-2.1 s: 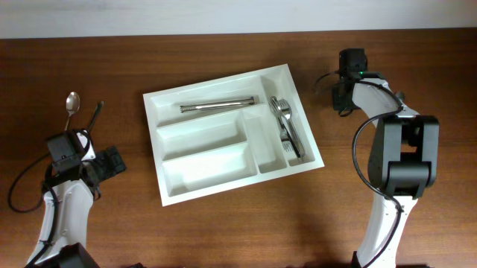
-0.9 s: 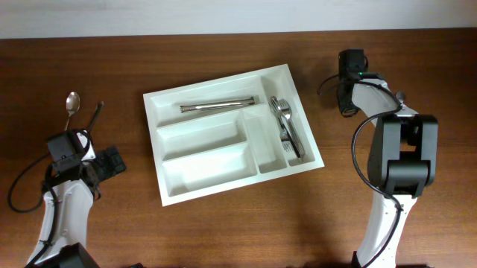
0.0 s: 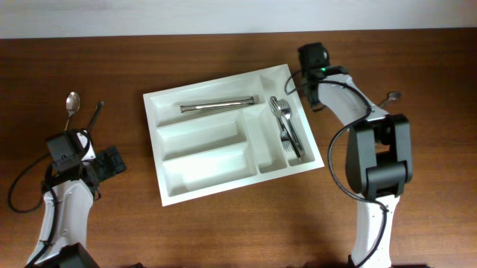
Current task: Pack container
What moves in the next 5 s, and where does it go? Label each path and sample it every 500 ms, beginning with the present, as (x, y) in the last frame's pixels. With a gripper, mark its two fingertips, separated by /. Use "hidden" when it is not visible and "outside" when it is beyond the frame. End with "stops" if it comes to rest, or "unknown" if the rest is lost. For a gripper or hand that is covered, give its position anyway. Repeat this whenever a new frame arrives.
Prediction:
robot's right gripper: (331, 89)/(331, 89) (326, 73)/(326, 73) (299, 55)/(299, 55) (292, 59)/(292, 59) (244, 104)/(244, 104) (250, 126)/(250, 126) (240, 142)/(240, 142) (238, 127)/(238, 127) (250, 136)/(250, 136) (253, 138)/(253, 138) (255, 140)/(255, 140)

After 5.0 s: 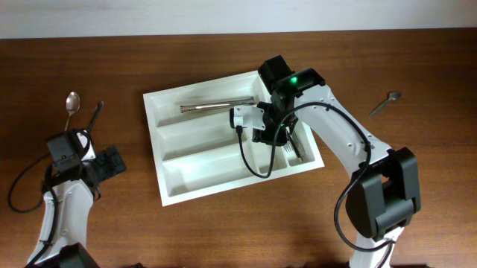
robot's right gripper: (255, 140)/(255, 140) (265, 140)/(265, 140) (266, 141)/(266, 139) (266, 128)/(268, 117) (362, 48)/(381, 51) (392, 84)/(402, 94) (390, 93)/(398, 102) (390, 93)/(398, 102) (389, 98)/(391, 100) (390, 100)/(391, 100) (402, 88)/(402, 89)

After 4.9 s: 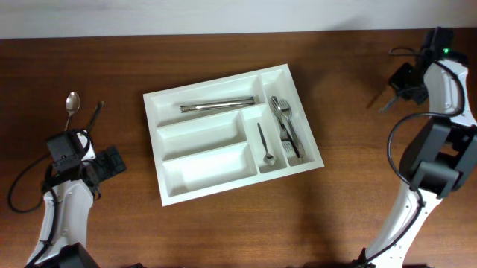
small metal teaspoon: (394, 99) (360, 89) (339, 83) hidden (263, 136) (259, 136) (259, 134) (259, 134) (259, 134) (259, 137) (262, 138)
robot's right gripper: (400, 91)/(400, 91) (376, 63)/(376, 63) (300, 85)/(300, 85) (272, 122)/(272, 122) (266, 135)/(268, 135) (261, 131)/(274, 128) (307, 107)/(320, 105) (304, 116)/(315, 113) (297, 120)/(306, 118) (300, 132)/(304, 132) (303, 141)/(307, 141)

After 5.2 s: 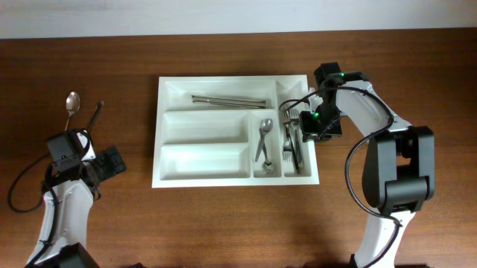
small metal teaspoon: (265, 155) (273, 150) stops
robot's left gripper: (78, 173)/(113, 158) (78, 173)/(113, 158) (78, 173)/(113, 158) (90, 169)/(124, 155) (121, 149)/(148, 139) (41, 101)/(86, 92) (47, 116)/(87, 112) (51, 120)/(79, 123) (65, 117)/(90, 122) (75, 127)/(99, 131) (77, 128)/(95, 131)
robot's right gripper: (306, 140)/(310, 141) (304, 128)/(327, 128) (340, 72)/(369, 73) (406, 50)/(442, 62) (401, 57)/(437, 69) stops

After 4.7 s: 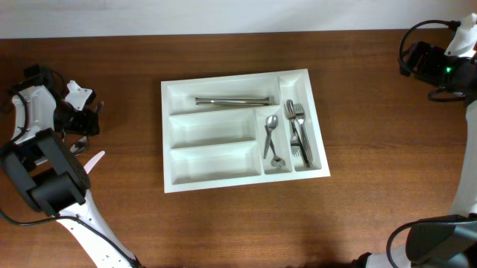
large metal spoon: (87, 131) (87, 131) (87, 131) (89, 130) (102, 114) (117, 93) (169, 101) (203, 121) (206, 130) stops
robot's left gripper: (76, 128)/(96, 131) (77, 127)/(94, 130) (81, 129)/(94, 132) (85, 131)/(90, 132) (90, 137)/(90, 137) (94, 99)/(95, 99) (186, 105)/(186, 106) (203, 122)/(204, 124) (196, 110)/(206, 137) (141, 88)/(165, 117) (44, 116)/(80, 119)

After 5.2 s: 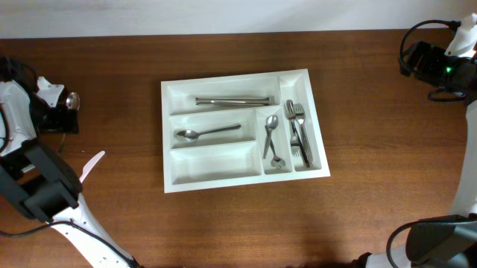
large metal spoon: (69, 121) (69, 121) (69, 121) (69, 121) (70, 121) (70, 121) (82, 115) (134, 93) (193, 115) (216, 130) (217, 139)
robot's left gripper: (45, 129)/(76, 130) (42, 119)/(72, 122) (47, 118)/(74, 120) (56, 121)/(80, 123) (61, 122)/(74, 123) (67, 124)/(68, 124) (68, 115)/(68, 115) (166, 91)/(166, 91) (219, 119)/(219, 119) (212, 128)/(212, 134) (173, 111)/(188, 132)

